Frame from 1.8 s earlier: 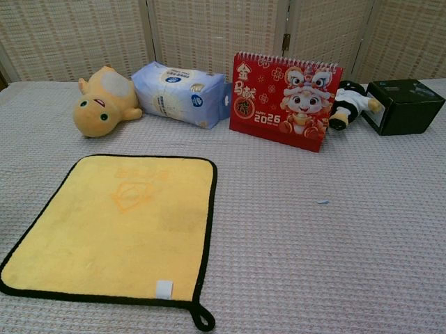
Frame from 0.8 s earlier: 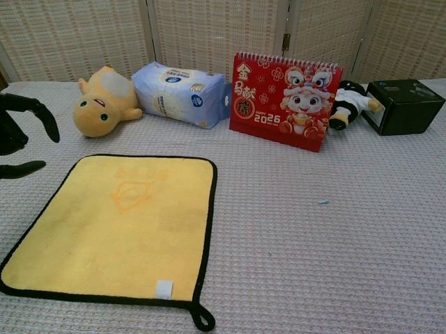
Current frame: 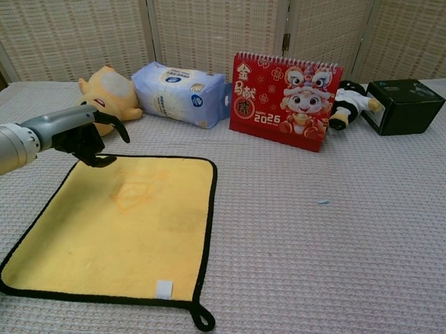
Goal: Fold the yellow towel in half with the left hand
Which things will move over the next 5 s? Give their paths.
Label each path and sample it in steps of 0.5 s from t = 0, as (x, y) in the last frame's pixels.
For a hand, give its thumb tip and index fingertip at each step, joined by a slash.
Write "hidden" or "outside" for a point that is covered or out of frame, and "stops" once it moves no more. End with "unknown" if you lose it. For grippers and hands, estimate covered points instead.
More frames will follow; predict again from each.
yellow towel with dark backing: (121, 230) (121, 230) (121, 230) (121, 230) (121, 229) (121, 227) (117, 237) (113, 243) (110, 245) (108, 248) (107, 248)
left robot hand: (116, 158)/(128, 142) (130, 161)/(137, 147) (137, 158)/(144, 151) (143, 161)/(148, 155) (146, 159)/(148, 156) (149, 153)/(151, 150) (135, 184)/(137, 180) (120, 217)/(122, 212) (105, 242)/(108, 236) (90, 259)/(94, 252) (80, 271)/(94, 254)

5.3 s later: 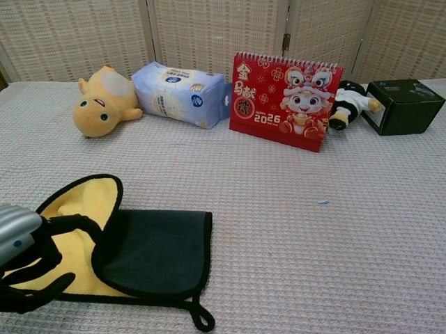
left robot hand: (74, 276)/(102, 244) (73, 187)/(93, 169) (92, 189)/(125, 158) (108, 182)/(129, 167) (113, 189)/(128, 180) (109, 187)/(115, 183) (88, 190)/(92, 185) (57, 209)/(61, 203) (31, 244)/(36, 238) (15, 260)/(28, 246) (3, 236)/(47, 191)

